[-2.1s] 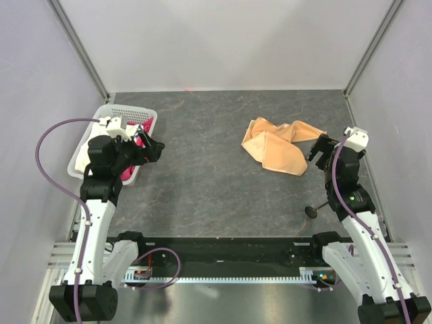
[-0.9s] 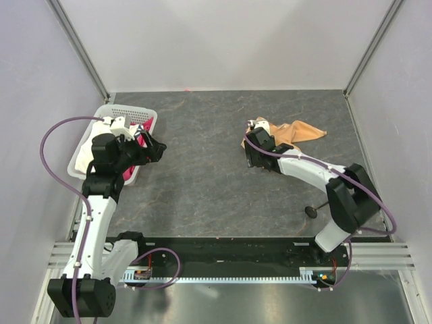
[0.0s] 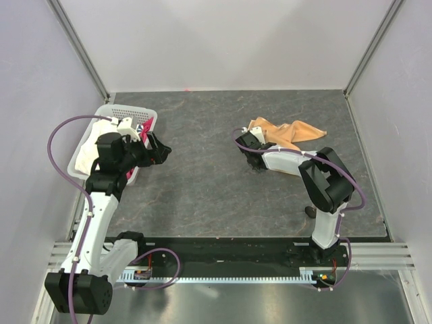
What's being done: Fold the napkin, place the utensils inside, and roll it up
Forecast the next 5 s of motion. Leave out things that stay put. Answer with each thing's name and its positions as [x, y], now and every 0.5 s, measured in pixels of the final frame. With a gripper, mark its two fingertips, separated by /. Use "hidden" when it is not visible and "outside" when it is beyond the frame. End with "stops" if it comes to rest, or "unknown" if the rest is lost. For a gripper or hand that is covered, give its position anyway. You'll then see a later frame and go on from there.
orange cloth napkin: [279, 144] [274, 146] [255, 150] [253, 153] [253, 153] [254, 153] [255, 153] [229, 153] [206, 164] [209, 158] [224, 131]
robot's left gripper: [151, 151]/[170, 149] [152, 151]/[171, 149] [165, 165]/[181, 161] [187, 190]/[201, 187] [195, 185]/[206, 182] [203, 182]/[212, 180] [214, 173]/[214, 173] [188, 130]/[188, 130] [192, 135]/[192, 135] [189, 125]/[189, 125] [170, 91]/[170, 91]
robot's right gripper: [264, 164]/[266, 163] [253, 167]/[253, 167] [201, 179]/[214, 172] [241, 163]/[258, 160] [246, 164]/[264, 162] [246, 164]/[265, 162] [250, 166]/[269, 164] [259, 160]/[277, 161] [212, 188]/[228, 181] [211, 172]/[213, 172] [245, 98]/[245, 98]

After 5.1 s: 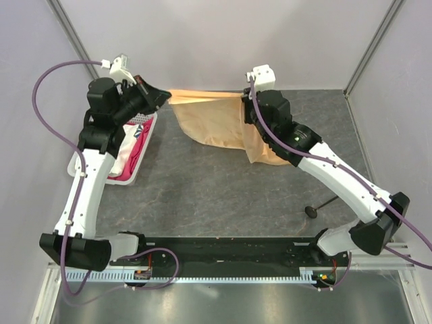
orange cloth napkin: [228, 124] [226, 141] [224, 154] [224, 154] [224, 154] [224, 154] [224, 154] [224, 154] [222, 149] [218, 142] [229, 154]
robot's left gripper: [169, 93]/[169, 93] [166, 163]/[166, 163] [165, 164]/[165, 164] [165, 164]/[165, 164] [165, 164]/[165, 164] [166, 164]/[166, 164] [166, 165]/[166, 165] [166, 165]/[166, 165] [166, 159]/[166, 159] [142, 129]/[142, 129] [159, 96]/[159, 96]
robot's right gripper: [246, 101]/[248, 100] [261, 174]/[279, 173] [265, 168]/[276, 170] [261, 159]/[269, 161] [261, 156]/[271, 158] [262, 153]/[270, 155] [259, 155]/[266, 157] [262, 156]/[263, 156] [274, 145]/[274, 145] [313, 122]/[313, 122] [310, 98]/[310, 98]

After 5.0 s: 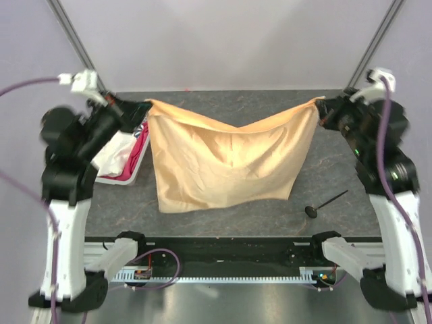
orange cloth napkin: [229, 159] [234, 97] [239, 103] [245, 150] [245, 154] [245, 155] [245, 155] [245, 155] [245, 155] [243, 153] [237, 148]
robot's left gripper: [151, 101]/[151, 101] [178, 53]/[178, 53] [172, 90]/[172, 90] [164, 175]/[180, 169] [158, 150]/[177, 147] [157, 157]/[176, 152] [159, 158]/[178, 154] stops
robot's right gripper: [318, 100]/[318, 100] [305, 64]/[305, 64] [315, 102]/[315, 102] [308, 156]/[326, 165] [299, 166]/[316, 174] [308, 190]/[313, 193] [309, 195]/[314, 199] [307, 199]/[312, 202] [308, 200]/[310, 201] [305, 191]/[305, 191] [274, 161]/[274, 161]

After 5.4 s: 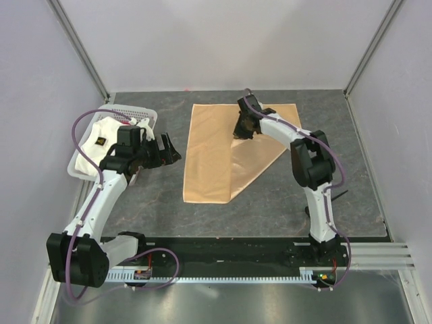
orange cloth napkin: [234, 145] [229, 141] [224, 137] [223, 136] [223, 136] [223, 136] [223, 136] [223, 137] [231, 147] [247, 171] [249, 173]
robot's left gripper: [161, 161]/[180, 156] [162, 162]/[180, 158] [163, 166]/[182, 162] [165, 169]/[183, 165] [165, 165]/[183, 161] [165, 164]/[183, 160] [165, 165]/[183, 160] [166, 164]/[184, 160] [167, 165]/[185, 161] [182, 166]/[199, 164] [209, 149]/[217, 148]
robot's right gripper: [236, 137]/[236, 137] [216, 125]/[216, 125] [205, 110]/[205, 110] [199, 103]/[207, 110] [230, 104]/[238, 109] [243, 148]/[248, 151] [243, 149]/[246, 152] [244, 151]/[244, 151] [253, 159]/[253, 159] [276, 190]/[276, 190] [273, 175]/[282, 179]

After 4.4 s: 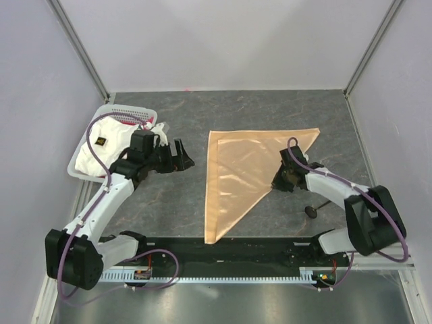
robot's left gripper: [176, 166]/[193, 163] [202, 156]/[213, 155] [223, 141]/[229, 141] [224, 146]/[230, 147] [224, 145]/[229, 146] [227, 145]/[227, 145] [227, 143]/[227, 143] [225, 138]/[225, 138] [222, 128]/[222, 128] [221, 133]/[221, 133] [211, 127]/[227, 128]
robot's right gripper: [273, 186]/[273, 186] [273, 180]/[282, 185] [270, 173]/[279, 177] [268, 173]/[276, 176] [268, 177]/[276, 181] [269, 179]/[277, 182] [269, 180]/[277, 183] [269, 180]/[277, 183] [269, 179]/[278, 183] [269, 180]/[278, 183] [277, 176]/[287, 182]

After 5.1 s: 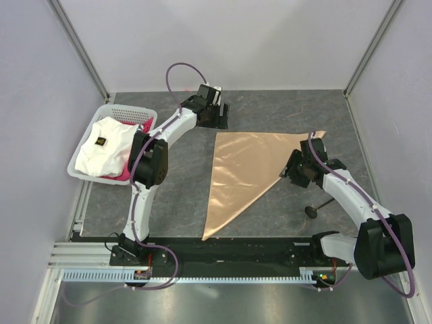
black spoon: [325, 204] [325, 204] [325, 204] [325, 204] [325, 204] [327, 206] [325, 202] [316, 183] [296, 166] [273, 162] [267, 165]
robot's left gripper: [210, 126]/[227, 128] [194, 123]/[213, 125] [189, 145]/[209, 147] [189, 143]/[208, 146] [189, 143]/[208, 146] [189, 143]/[208, 146] [189, 143]/[208, 146] [187, 144]/[207, 146] [186, 144]/[206, 147] stops
robot's right gripper: [280, 175]/[291, 181] [298, 181]/[312, 189] [299, 200]/[310, 205] [301, 208]/[311, 211] [302, 211]/[310, 212] [305, 211]/[307, 211] [305, 207]/[305, 207] [297, 192]/[297, 192] [284, 167]/[284, 167] [254, 168]/[254, 168] [250, 176]/[250, 176]

